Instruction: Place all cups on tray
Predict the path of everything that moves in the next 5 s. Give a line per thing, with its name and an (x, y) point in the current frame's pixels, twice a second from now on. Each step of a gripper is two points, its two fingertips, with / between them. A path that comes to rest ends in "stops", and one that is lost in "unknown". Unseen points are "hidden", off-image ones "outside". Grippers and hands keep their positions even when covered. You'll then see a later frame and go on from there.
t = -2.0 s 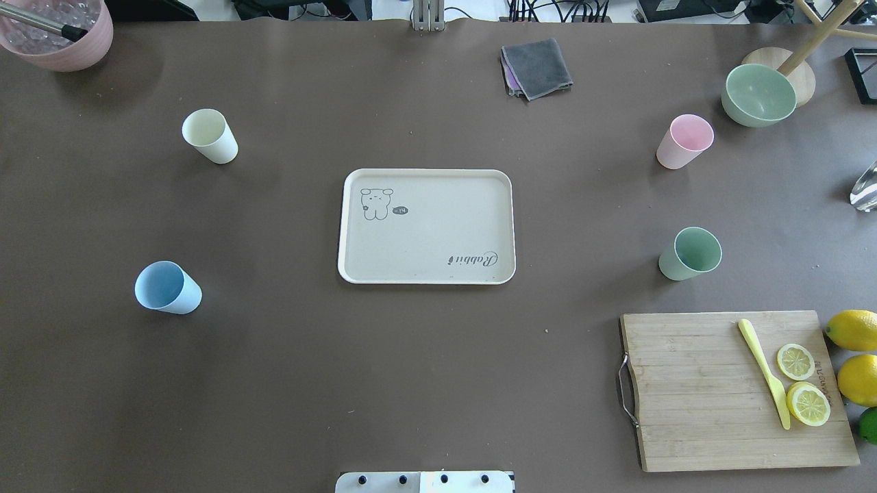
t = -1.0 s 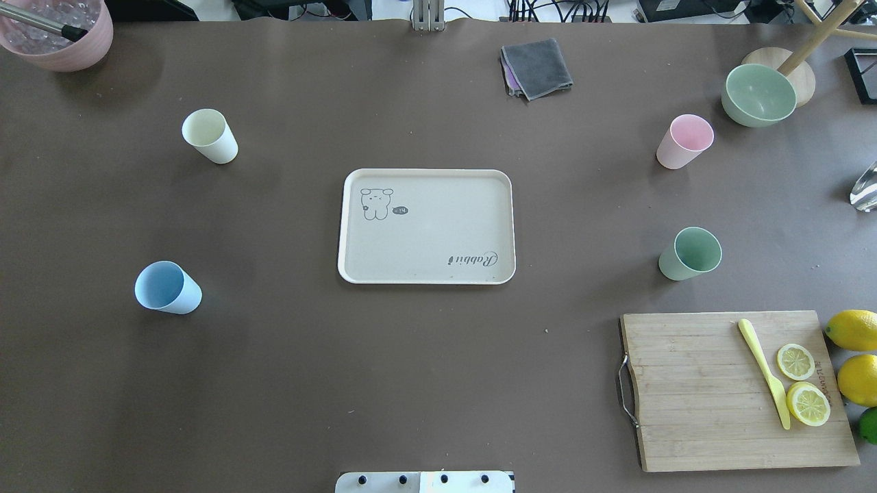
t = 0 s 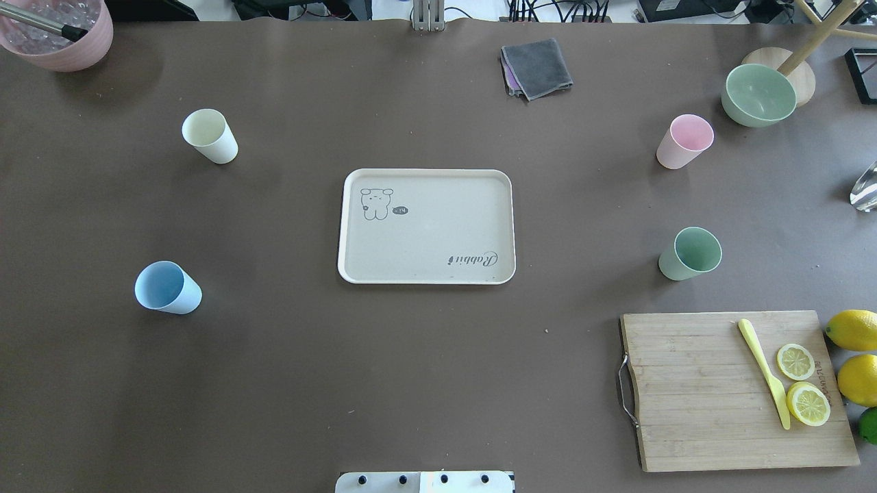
green cup: (691, 255) (691, 255) (691, 255) (691, 255) (689, 254) (648, 243) (605, 233) (548, 235) (495, 237) stops
robot's left gripper: outside outside outside outside outside outside outside/(20, 229) (44, 249)/(93, 244) (79, 265)/(128, 263) (105, 277)/(152, 278) (133, 286)/(162, 287)
robot's right gripper: outside (819, 208)/(862, 198) (739, 239)/(782, 232) (702, 253)/(743, 247) (694, 252)/(719, 248) (691, 248)/(692, 248) (623, 234)/(624, 234) (537, 232)/(539, 233) (512, 239)/(514, 239) (517, 204)/(548, 211) (575, 180)/(624, 191)

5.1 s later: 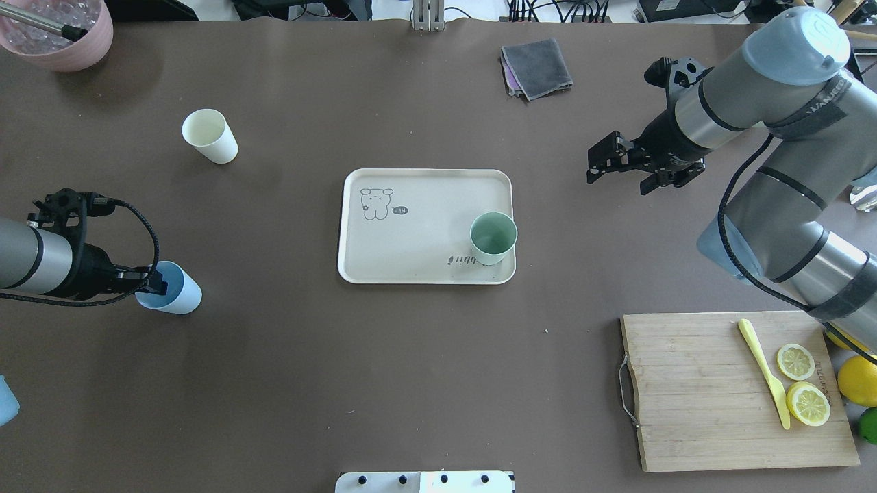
blue cup: (167, 288) (259, 254) (340, 231) (388, 235) stops
pink cup: hidden hidden (684, 141) (684, 141) (684, 141) (684, 141) (684, 141) (663, 145) (569, 152) (493, 179) (483, 188)
robot's left gripper: (142, 287)/(166, 287) (215, 263)/(216, 263) (326, 228)/(328, 228) (368, 233)/(370, 233) (368, 231)/(383, 231) (347, 228)/(398, 228) (335, 208)/(386, 209) (286, 172)/(337, 176) (168, 129)/(219, 140) (105, 102)/(156, 114) (121, 102)/(170, 112)
robot's right gripper: (588, 179)/(637, 190) (638, 175)/(686, 183) (696, 161)/(744, 165) (714, 157)/(762, 162) (701, 139)/(748, 149) (695, 140)/(738, 151) (692, 147)/(727, 155) (692, 148)/(693, 148) (579, 157)/(581, 158) (509, 186)/(511, 187) (494, 186)/(505, 191)

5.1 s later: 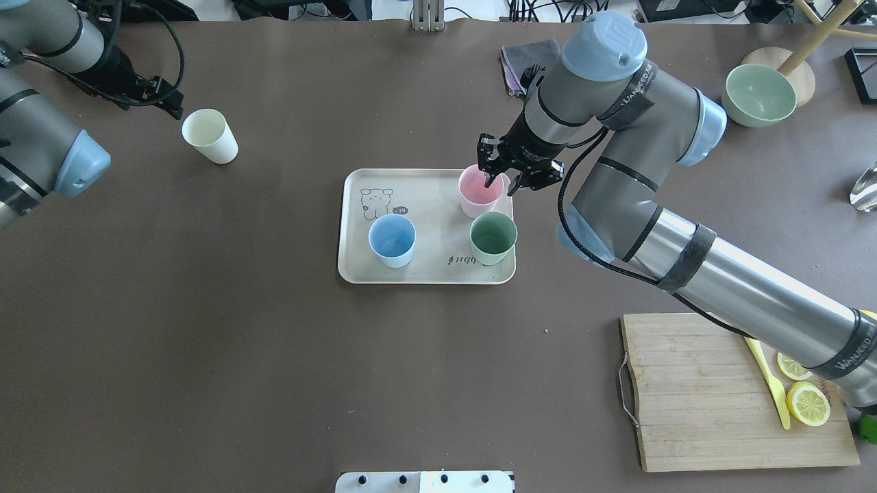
cream cup: (210, 136) (210, 136) (226, 130) (322, 148) (377, 167) (389, 181) stops
robot's left gripper: (131, 106)/(178, 115) (168, 133)/(200, 139) (213, 126)/(214, 126) (330, 146)/(331, 146) (367, 180)/(380, 181) (258, 144)/(306, 150) (75, 133)/(123, 148) outside outside outside outside
robot's right gripper: (489, 184)/(507, 191) (478, 161)/(525, 180) (486, 157)/(534, 177) (538, 157)/(586, 173) (571, 153)/(619, 166) (621, 149)/(668, 159) (740, 157)/(788, 155) (855, 177)/outside outside stops

